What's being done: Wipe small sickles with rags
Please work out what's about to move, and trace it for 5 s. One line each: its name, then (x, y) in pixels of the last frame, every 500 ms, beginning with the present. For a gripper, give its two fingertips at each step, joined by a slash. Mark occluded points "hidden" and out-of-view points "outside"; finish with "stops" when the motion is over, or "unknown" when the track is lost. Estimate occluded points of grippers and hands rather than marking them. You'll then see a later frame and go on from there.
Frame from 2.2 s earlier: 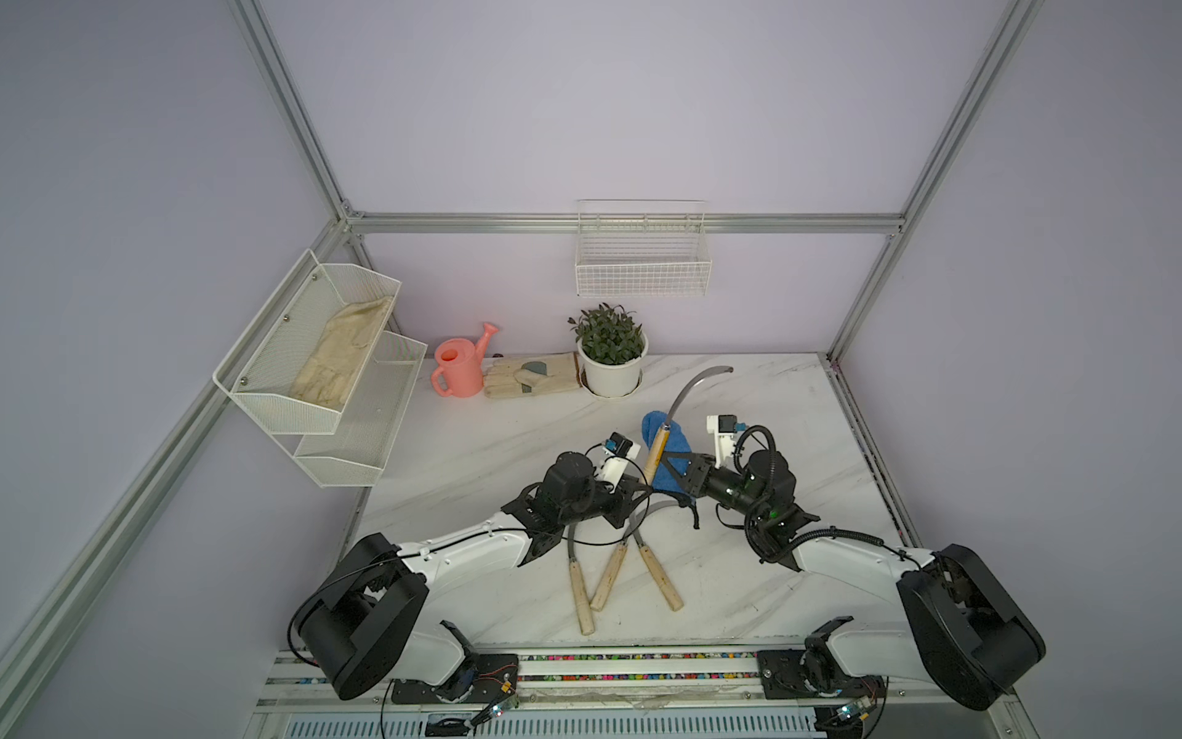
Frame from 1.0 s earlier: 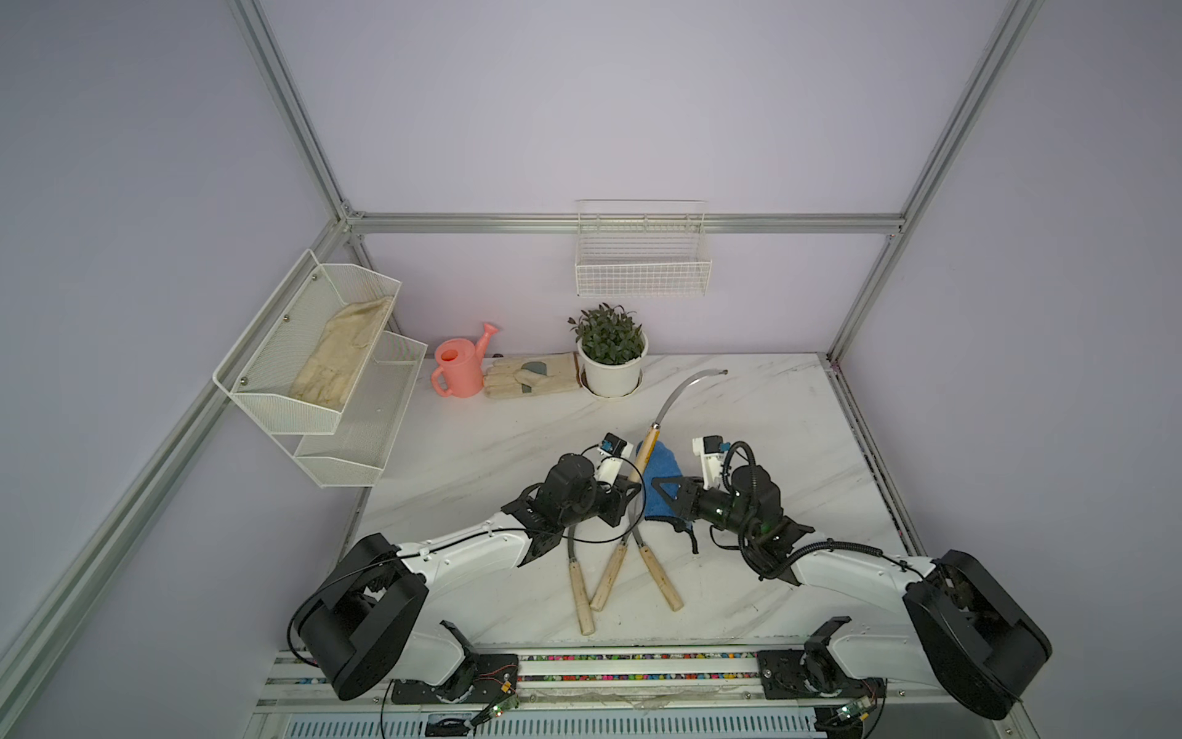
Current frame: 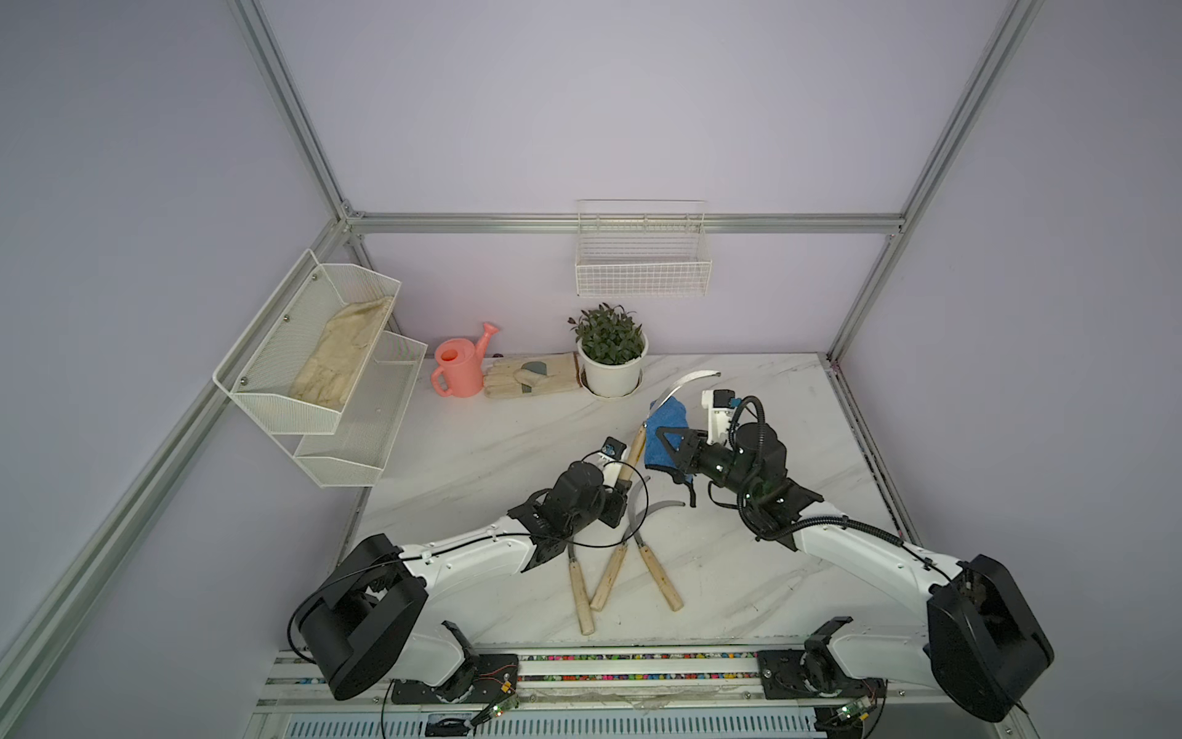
small sickle with wooden handle: (650, 427) (642, 420) (653, 410) (661, 414) (682, 447) (686, 441) stops
blue rag: (667, 438) (642, 479) (641, 477) (678, 430) (698, 461) (702, 442) (717, 415) (746, 383) (722, 414) (711, 424) (729, 405)
robot's left gripper: (621, 480)/(629, 485) (617, 479)/(625, 483) (629, 472)/(637, 476) (638, 478)/(644, 482) (647, 502)/(652, 507) stops
robot's right gripper: (658, 431)/(663, 431) (632, 484)/(637, 483) (632, 477)/(637, 476) (668, 428)/(672, 429) (693, 458)/(698, 459) (690, 441)/(694, 442) (715, 403)/(717, 403) (740, 382)/(741, 383) (713, 418)/(715, 419) (696, 428)/(697, 429) (735, 391)/(736, 391)

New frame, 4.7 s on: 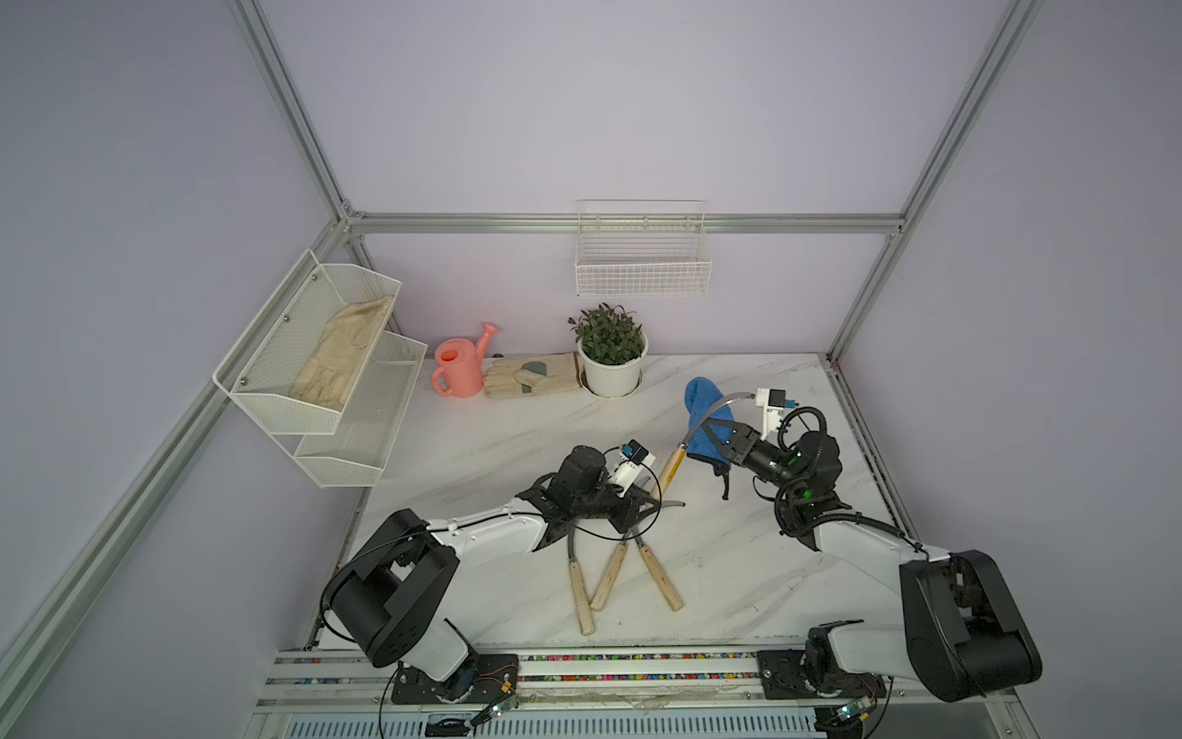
small sickle with wooden handle: (689, 442) (689, 438) (687, 439) (687, 438) (687, 438) (687, 447) (712, 453) (733, 454) (744, 463) stops
blue rag: (709, 425) (738, 396) (709, 419) (733, 399) (755, 396) (800, 416) (830, 467) (833, 480) (793, 469) (775, 457) (776, 457)
robot's left gripper: (653, 500)/(658, 505) (654, 500)/(659, 505) (652, 500)/(658, 505) (654, 499)/(659, 504) (653, 498)/(659, 504) (645, 498)/(651, 504) (662, 494)/(668, 500) (686, 481)/(692, 488) (696, 484)/(701, 491) (697, 479)/(711, 499) (690, 447)/(723, 477)
robot's right gripper: (703, 421)/(705, 422) (738, 391)/(739, 391) (701, 419)/(702, 420) (722, 401)/(724, 401) (744, 394)/(746, 394) (796, 409)/(800, 410) (827, 465)/(833, 471) (828, 475)/(834, 482) (788, 463)/(795, 468) (767, 446)/(773, 451) (771, 451)/(778, 456)

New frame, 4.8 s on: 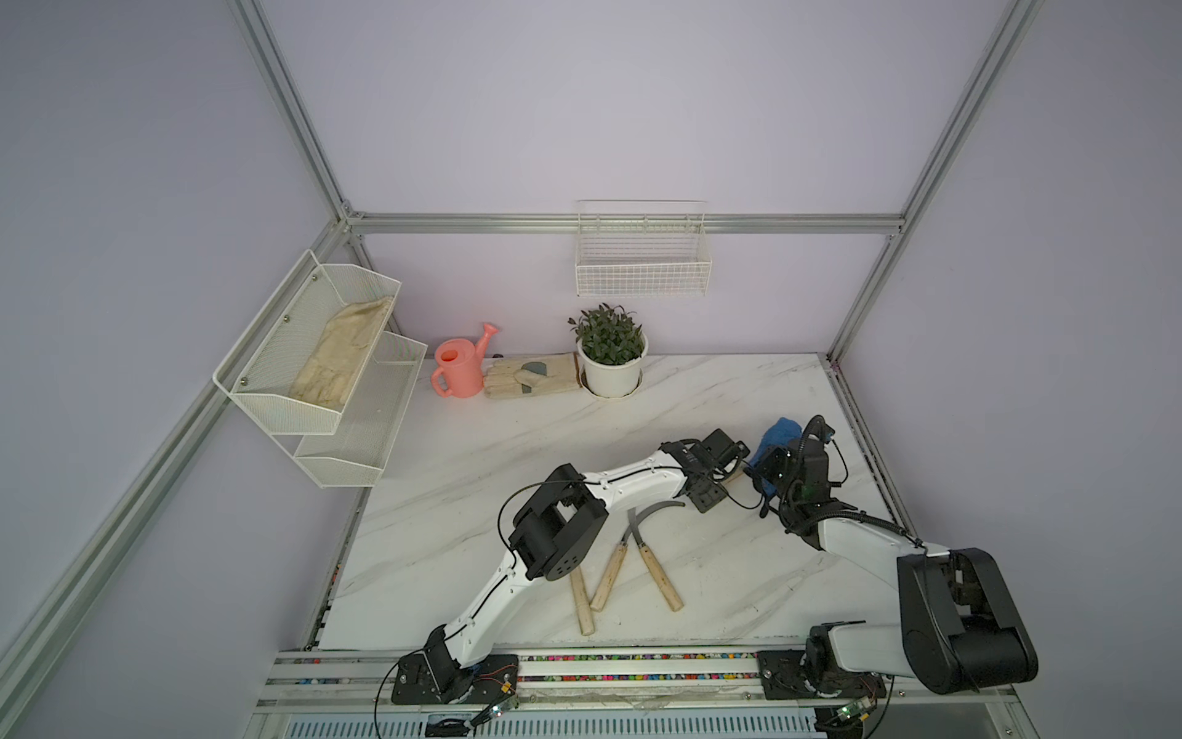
small sickle with wooden handle: (656, 554) (656, 554) (656, 554) (656, 554) (656, 554) (656, 554) (657, 548) (661, 531) (665, 514) stops
robot's left gripper: (696, 473)/(714, 497) (655, 403)/(706, 418) (598, 437)/(648, 444) (574, 459)/(623, 449) (589, 516)/(641, 506) (622, 585)/(671, 579) (649, 600)/(689, 593) (666, 598)/(676, 595) (658, 561)/(668, 559) stops

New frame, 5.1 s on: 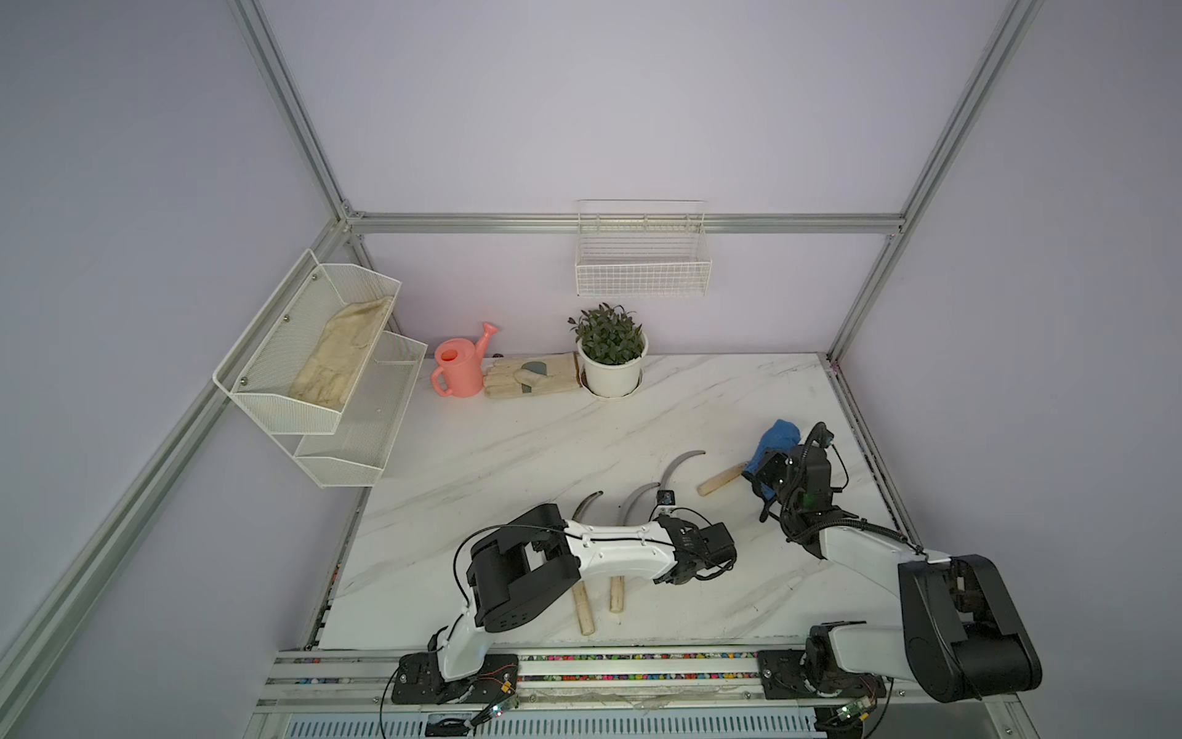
small sickle with wooden handle: (669, 510) (663, 508) (661, 488) (678, 455) (682, 449) (673, 458) (664, 460) (661, 471) (660, 481) stops
blue rag: (774, 460) (770, 457) (760, 448) (740, 442) (714, 452) (694, 461) (682, 461) (657, 465) (653, 463) (661, 460) (632, 463)
robot's left gripper: (653, 553)/(665, 553) (651, 553)/(661, 554) (640, 499)/(650, 501) (647, 473)/(656, 479) (648, 470)/(656, 477) (644, 484)/(651, 493) (629, 474)/(636, 482) (631, 483)/(636, 491) stops
robot's right gripper: (767, 451)/(774, 455) (767, 450)/(773, 455) (751, 432)/(758, 435) (730, 426)/(737, 428) (701, 451)/(709, 452) (684, 460)/(692, 460) (671, 457)/(679, 457) (620, 472)/(627, 470) (646, 461)/(654, 460) (649, 459)/(657, 458) (614, 464)/(622, 462)

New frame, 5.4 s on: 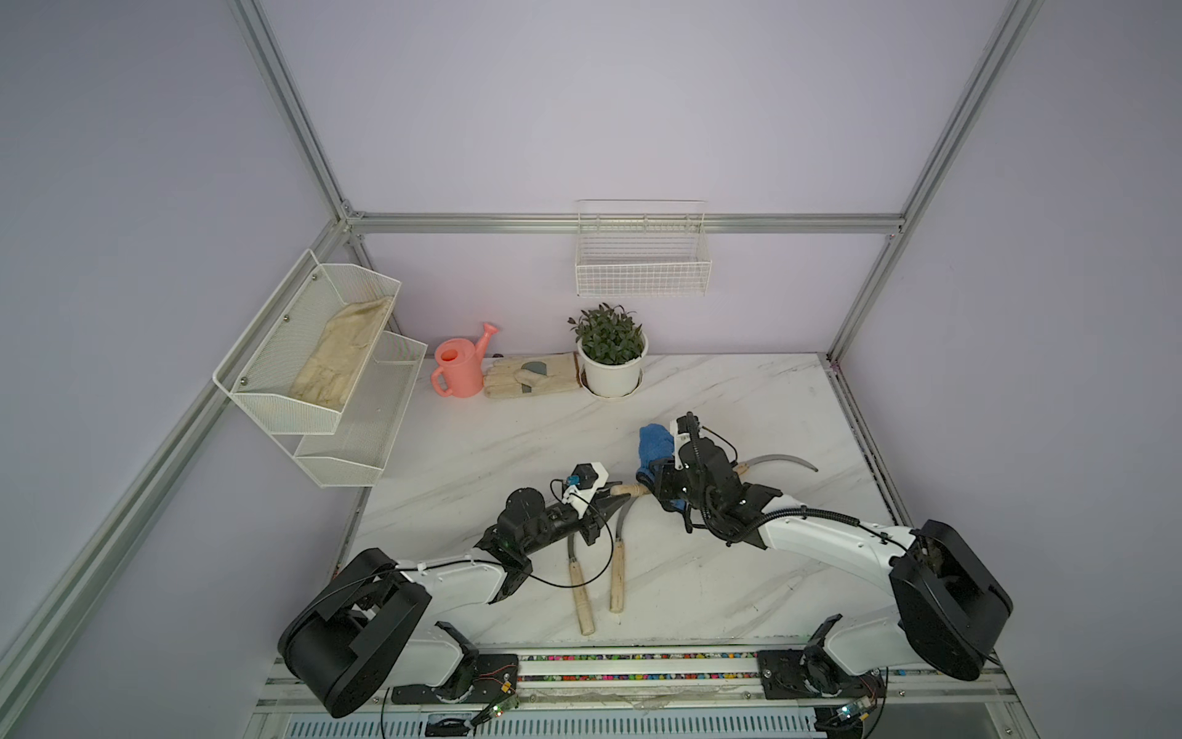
small sickle with wooden handle: (659, 488) (665, 506) (669, 519) (669, 521) (663, 516) (661, 515) (662, 514) (668, 518) (677, 521) stops
blue rag: (661, 467) (635, 479) (658, 494) (656, 495) (634, 492) (632, 490) (639, 489) (669, 495) (696, 499) (722, 511) (749, 524)
robot's left gripper: (622, 486)/(628, 495) (635, 503)/(639, 512) (637, 518)/(641, 527) (636, 517)/(640, 526) (626, 511)/(631, 519) (630, 510)/(634, 519) (628, 511)/(633, 520) (634, 519)/(638, 529) (641, 525)/(645, 535) stops
robot's right gripper: (650, 465)/(657, 464) (625, 479)/(633, 477) (636, 494)/(643, 493) (659, 494)/(666, 494) (617, 491)/(625, 490) (661, 486)/(668, 487) (623, 491)/(631, 489) (660, 493)/(668, 494) (687, 492)/(694, 493) (704, 495)/(711, 498) (744, 512)/(750, 517)

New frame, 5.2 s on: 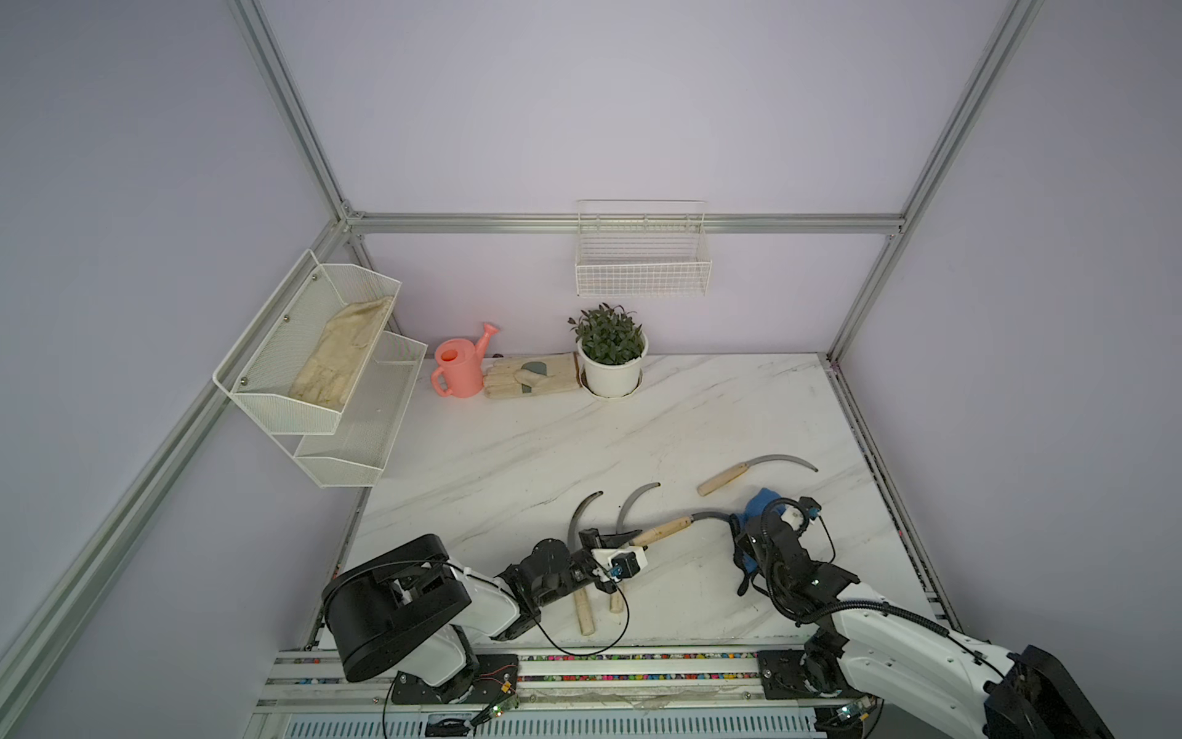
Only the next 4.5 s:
blue rag: (759, 528) (742, 521) (710, 507) (730, 525) (744, 512) (725, 504) (701, 495) (706, 498) (717, 504) (731, 511)
robot's right gripper: (751, 521)/(758, 526) (726, 506)/(732, 510) (689, 497)/(696, 499) (741, 528)/(748, 533) (735, 505)/(741, 509) (707, 499)/(714, 502) (682, 491)/(689, 492) (705, 484)/(711, 486) (696, 488)/(703, 491) (743, 513)/(749, 518)

